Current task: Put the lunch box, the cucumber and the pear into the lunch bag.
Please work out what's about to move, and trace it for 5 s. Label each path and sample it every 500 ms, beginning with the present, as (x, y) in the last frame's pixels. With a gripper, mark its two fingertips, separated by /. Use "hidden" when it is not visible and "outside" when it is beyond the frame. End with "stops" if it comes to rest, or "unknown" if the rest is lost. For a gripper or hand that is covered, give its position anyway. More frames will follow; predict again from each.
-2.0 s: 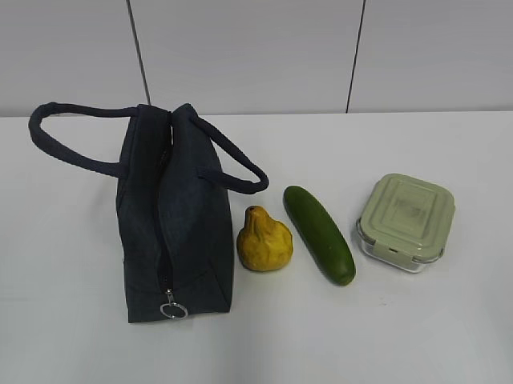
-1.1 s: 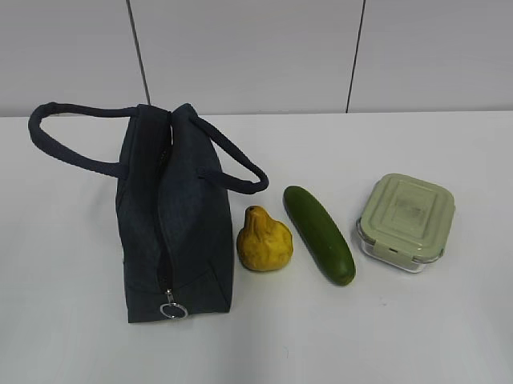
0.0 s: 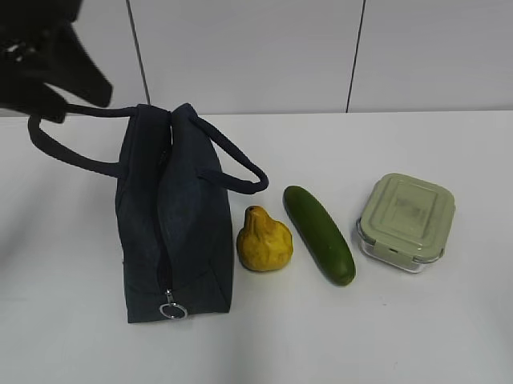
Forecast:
robot's left gripper: (63, 112)/(100, 98) (116, 128)/(151, 120) (118, 164)/(147, 159) (133, 162)/(134, 162) (136, 161)/(136, 161) (138, 159)/(138, 159) stops
robot's right gripper: outside outside outside outside outside outside (460, 245)/(502, 257) (452, 222)/(478, 247) (435, 214)/(454, 238) (430, 209)/(452, 237) (419, 211)/(437, 241)

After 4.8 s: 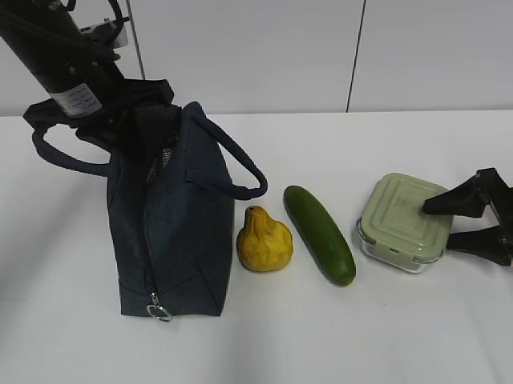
dark blue lunch bag: (170, 210) (170, 210) (170, 210) (186, 205) (197, 197) (199, 194) (199, 189) (212, 174) (224, 151) (219, 142) (216, 160)
lunch box with green lid: (406, 222) (405, 222) (397, 218) (393, 158) (320, 66) (276, 98) (277, 134) (278, 154) (267, 140) (253, 116) (249, 132)
robot's left gripper: (140, 160)/(140, 160) (140, 160)/(140, 160) (140, 160)/(140, 160) (169, 152)/(169, 152) (194, 139)/(194, 139) (200, 133)/(201, 133) (202, 132)/(202, 132) (232, 106)/(232, 106) (251, 92)/(251, 92) (262, 103)/(262, 103) (230, 112)/(230, 112)
robot's right gripper: (425, 213)/(446, 242) (415, 214)/(431, 244) (417, 214)/(426, 235) (414, 160)/(422, 181) (345, 62)/(352, 89) (296, 81)/(306, 108) (305, 134)/(321, 154) (289, 146)/(307, 165) (280, 126)/(297, 147) (267, 108)/(283, 129) (262, 125)/(278, 145)

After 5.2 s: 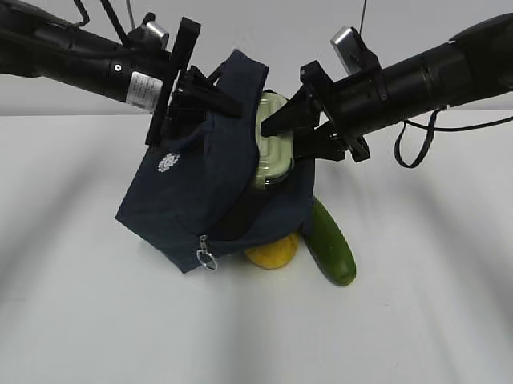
dark blue lunch bag: (219, 168) (209, 167) (196, 171) (200, 172) (189, 172) (169, 177) (164, 178) (164, 178) (164, 178) (168, 175) (176, 170)
lunch box with green lid: (249, 139) (220, 167) (202, 189) (201, 192) (193, 187) (171, 182) (165, 181) (165, 182) (165, 182) (172, 183) (183, 186)
green cucumber: (320, 235) (330, 231) (329, 232) (322, 235) (319, 236) (319, 236) (319, 236) (320, 230) (278, 149) (246, 106) (234, 125)
yellow pear: (270, 238) (262, 231) (262, 230) (266, 231) (270, 232) stops
robot's left gripper: (242, 119)/(242, 119) (236, 117)/(236, 117) (235, 119)/(235, 119) (234, 109)/(234, 109) (172, 130)/(172, 130) (153, 151)/(153, 151) (155, 149)/(155, 149) (156, 149)/(156, 149) (156, 149)/(156, 149) (169, 130)/(169, 130) (176, 116)/(176, 116)
robot's right gripper: (264, 130)/(280, 149) (218, 147)/(237, 161) (198, 164)/(216, 179) (201, 153)/(226, 180) (266, 120)/(296, 137) (329, 208)/(366, 205) (307, 238)/(341, 229) (304, 245)/(327, 241) (305, 163)/(328, 158) (200, 85)/(224, 103) (220, 125)/(245, 139)

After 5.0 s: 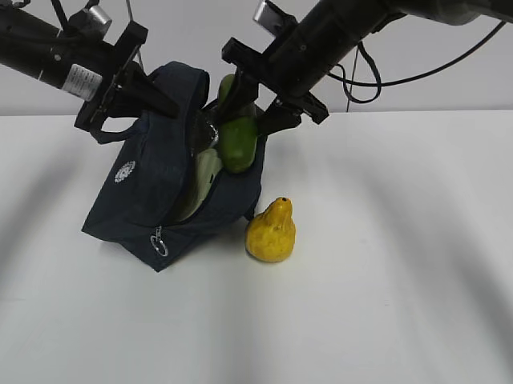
green cucumber: (237, 123) (208, 140) hidden hidden hidden hidden hidden hidden hidden hidden hidden
yellow pear: (271, 231) (271, 231) (271, 231) (271, 231) (271, 231) (271, 231) (271, 231) (271, 231) (271, 231) (269, 232) (294, 210)
robot's right gripper: (221, 123)/(245, 137) (183, 137)/(204, 157) (171, 138)/(204, 167) (246, 120)/(280, 126) (290, 202)/(325, 201) (270, 220)/(300, 218) (260, 208)/(290, 206) (258, 210)/(287, 208) (258, 217)/(287, 215) (264, 221)/(284, 219) (287, 197)/(307, 192)

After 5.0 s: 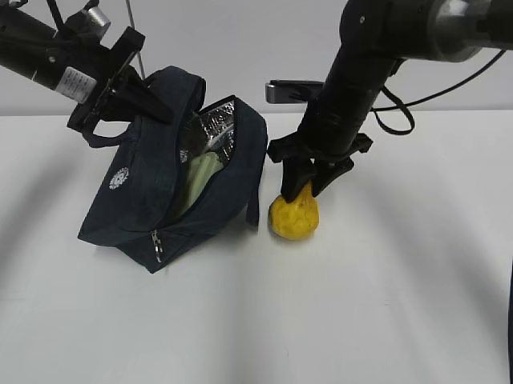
dark blue lunch bag: (174, 171) (175, 171) (176, 172) (176, 172) (176, 172) (177, 172) (178, 171) (215, 168) (275, 164) (274, 173) (272, 176)
lunch box with green lid: (183, 186) (184, 187) (184, 188) (185, 190) (185, 190) (186, 189) (189, 188) (209, 183) hidden (281, 189) (281, 188)
yellow pear: (294, 210) (260, 188) (227, 167) (200, 150) (200, 150) (200, 149) (200, 146) (225, 139) (277, 138) (271, 144) (258, 161)
robot's left gripper: (171, 122)/(171, 122) (170, 123)/(170, 123) (170, 123)/(170, 123) (170, 123)/(170, 123) (170, 123)/(170, 123) (170, 123)/(170, 123) (170, 123)/(170, 123) (203, 129)/(203, 129) (253, 130)/(253, 130) (243, 136)/(243, 136) (231, 144)/(231, 144)
robot's right gripper: (287, 197)/(307, 192) (278, 100)/(299, 96) (225, 106)/(246, 107) (175, 118)/(213, 128) (245, 100)/(278, 104) (251, 148)/(284, 152) (250, 166)/(256, 168) (277, 124)/(278, 125) (309, 102)/(310, 102) (308, 124)/(314, 123) (298, 101)/(329, 100)

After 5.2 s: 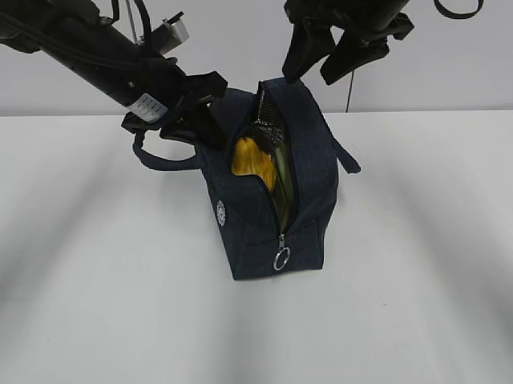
robot's left gripper: (226, 148)/(226, 148) (227, 147)/(227, 147) (233, 142)/(233, 142) (233, 142)/(233, 142) (233, 142)/(233, 142) (233, 142)/(233, 142) (233, 142)/(233, 142) (233, 143)/(233, 143) (232, 143)/(232, 143) (233, 140)/(233, 140) (238, 117)/(245, 113)
robot's right gripper: (291, 79)/(322, 80) (310, 173)/(336, 161) (300, 246)/(327, 240) (282, 325)/(295, 298) (274, 304)/(288, 276) (265, 282)/(278, 256) (266, 279)/(275, 260) (276, 270)/(276, 270) (293, 269)/(293, 269) (292, 230)/(292, 230) (286, 210)/(286, 210)

